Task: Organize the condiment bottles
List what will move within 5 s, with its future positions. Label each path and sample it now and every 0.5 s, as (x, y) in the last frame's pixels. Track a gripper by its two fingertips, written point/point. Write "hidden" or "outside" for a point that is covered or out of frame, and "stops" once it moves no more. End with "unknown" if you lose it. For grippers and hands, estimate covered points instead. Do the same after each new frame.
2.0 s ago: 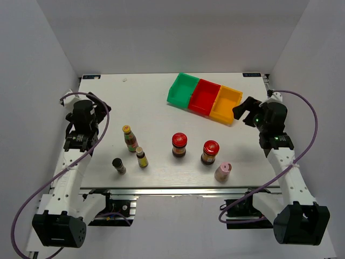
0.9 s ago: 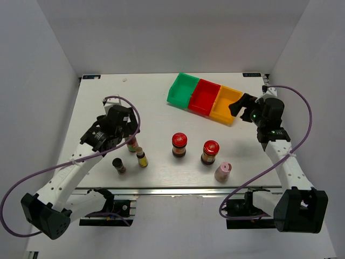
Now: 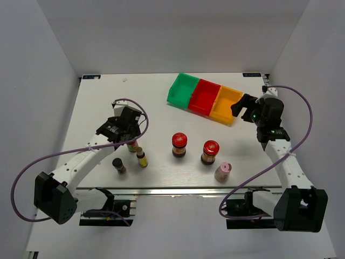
tall yellow-capped sauce bottle: (130, 139) (131, 137) (140, 122) (166, 114) (180, 110) (183, 93) (181, 79) (181, 75) (183, 78) stops
robot's left gripper: (121, 133)/(134, 130) (124, 132)/(132, 130) (134, 110)/(142, 109) (164, 99)/(171, 102) (178, 95)/(184, 99) (179, 81)/(186, 84) (176, 74)/(183, 76) (175, 67)/(182, 68) (178, 73)/(184, 74) stops
robot's right gripper: (232, 106)/(247, 110) (234, 106)/(249, 110) (232, 106)/(248, 109) (206, 115)/(215, 102) (187, 115)/(192, 100) (190, 106)/(198, 91) (206, 99)/(217, 87) (213, 97)/(225, 86) (214, 97)/(226, 86) (214, 98)/(226, 88) (214, 99)/(226, 90)

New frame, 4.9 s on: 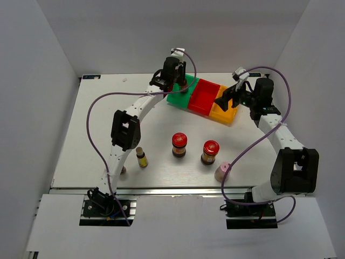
small yellow-label bottle: (142, 158) (142, 158) (142, 158) (142, 158) (142, 158) (142, 158) (142, 158) (142, 158) (142, 158) (143, 158) (147, 148)
robot's left gripper: (178, 73)/(184, 74) (178, 72)/(185, 73) (179, 71)/(187, 72) (181, 68)/(187, 69) (181, 62)/(193, 64) (177, 65)/(193, 67) (137, 89)/(156, 83) (128, 135)/(146, 130) (133, 150)/(150, 149) (136, 152)/(146, 152) (138, 149)/(145, 149)
robot's right gripper: (214, 99)/(226, 90) (215, 99)/(226, 90) (215, 99)/(227, 90) (215, 100)/(227, 90) (216, 100)/(227, 90) (216, 99)/(228, 91) (230, 95)/(245, 96) (231, 108)/(246, 112) (233, 110)/(248, 115) (235, 111)/(250, 117) (235, 112)/(251, 117)

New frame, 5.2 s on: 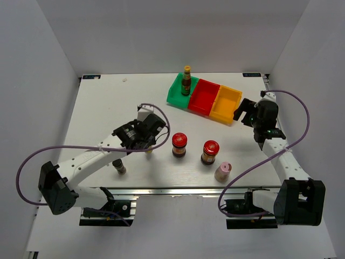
small yellow-label bottle: (148, 144) hidden (180, 85) (180, 86) (180, 87) stops
red-lidded jar: (180, 145) (180, 145) (180, 145) (180, 145) (180, 145) (180, 145) (180, 145) (180, 145) (180, 145) (184, 137) (196, 115)
robot's left gripper: (143, 137)/(150, 137) (161, 92)/(168, 93) (176, 81)/(182, 83) (175, 81)/(180, 82) (177, 80)/(182, 82) (176, 81)/(184, 83) (173, 78)/(188, 82) (150, 87)/(168, 89) (118, 110)/(137, 105) (116, 113)/(134, 107) (115, 115)/(133, 110)
robot's right gripper: (235, 112)/(251, 117) (236, 113)/(252, 118) (238, 115)/(254, 119) (238, 116)/(254, 121) (237, 118)/(253, 123) (237, 118)/(253, 123) (234, 115)/(249, 119) (187, 126)/(201, 116) (174, 145)/(186, 132) (176, 146)/(186, 136) (190, 115)/(203, 110)

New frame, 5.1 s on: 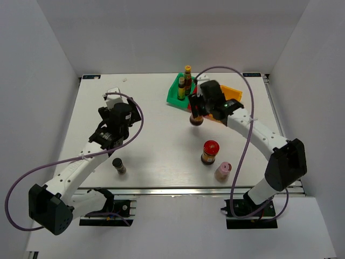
red-lidded jar: (197, 113) (204, 90) (207, 87) (207, 88) (207, 88) (207, 88) (207, 88) (207, 88) hidden hidden hidden
red-lidded jar: (210, 153) (210, 153) (210, 153) (210, 153) (210, 153) (212, 154) (211, 152) (206, 137) (202, 98) (204, 96) (205, 97)
robot's left gripper: (115, 116)/(133, 110) (115, 114)/(134, 109) (116, 113)/(134, 108) (117, 114)/(136, 109) (122, 115)/(141, 111) (122, 113)/(140, 109) (122, 114)/(141, 110) (122, 114)/(140, 110) (119, 115)/(137, 110) stops
robot's right gripper: (192, 111)/(205, 106) (199, 85)/(212, 81) (203, 86)/(214, 81) (202, 81)/(216, 74) (198, 116)/(215, 111) (203, 147)/(220, 142) (206, 153)/(220, 149) (196, 132)/(210, 127) (194, 95)/(207, 90) (198, 94)/(210, 89) (198, 98)/(210, 94)

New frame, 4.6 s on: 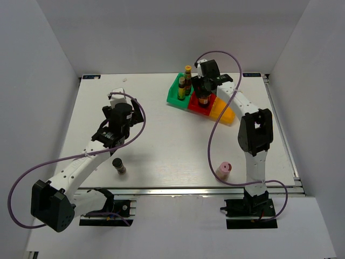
pink-capped spice shaker: (223, 172) (223, 172) (223, 172) (223, 172) (222, 163) (219, 147) (223, 110) (230, 96) (228, 96) stops
robot's left gripper: (119, 115)/(137, 111) (118, 116)/(137, 111) (118, 117)/(136, 112) (118, 117)/(136, 112) (119, 117)/(137, 112) (119, 117)/(137, 112) (117, 118)/(135, 112) (112, 118)/(129, 112) (115, 120)/(131, 112) (108, 134)/(124, 123) (104, 148)/(120, 136)
robot's right gripper: (198, 95)/(210, 90) (197, 98)/(211, 93) (206, 107)/(224, 105) (219, 159)/(238, 159) (220, 167)/(231, 168) (215, 147)/(225, 146) (216, 97)/(225, 97) (227, 94)/(236, 94) (224, 96)/(233, 96) (224, 92)/(235, 93) (223, 89)/(238, 89)

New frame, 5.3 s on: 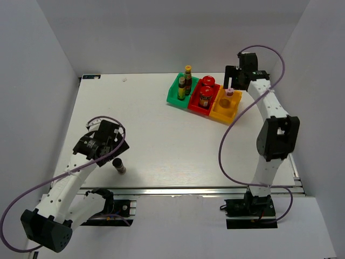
black-capped spice shaker: (119, 166) (119, 166) (121, 165) (139, 151) (154, 146) (159, 144) (160, 143) (160, 142) (161, 142) (178, 131) (211, 98)
robot's left gripper: (107, 159)/(124, 148) (111, 167)/(125, 159) (115, 165)/(124, 160) (133, 147)/(141, 144) (151, 144)/(159, 143) (154, 142)/(162, 141) (156, 141)/(164, 140) (154, 141)/(162, 140) (153, 139)/(161, 138) (138, 123)/(155, 118) (125, 112)/(141, 104)
robot's right gripper: (226, 87)/(242, 88) (225, 96)/(241, 98) (223, 100)/(240, 101) (183, 135)/(190, 122) (163, 152)/(163, 136) (157, 154)/(158, 139) (155, 151)/(156, 139) (156, 150)/(157, 138) (154, 147)/(155, 140) (172, 132)/(176, 127) (203, 98)/(210, 94)

